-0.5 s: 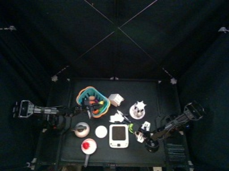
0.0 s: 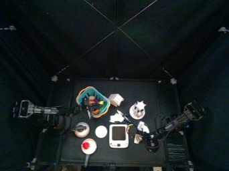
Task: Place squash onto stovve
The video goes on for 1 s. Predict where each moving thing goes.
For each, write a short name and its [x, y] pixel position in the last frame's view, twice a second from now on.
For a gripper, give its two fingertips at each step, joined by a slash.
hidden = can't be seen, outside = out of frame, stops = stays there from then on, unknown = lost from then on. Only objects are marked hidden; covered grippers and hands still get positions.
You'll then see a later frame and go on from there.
small orange squash: [128, 129] [118, 132] hidden
right gripper: [127, 130]/[129, 126] [118, 134]/[118, 130] [118, 139]/[119, 135]

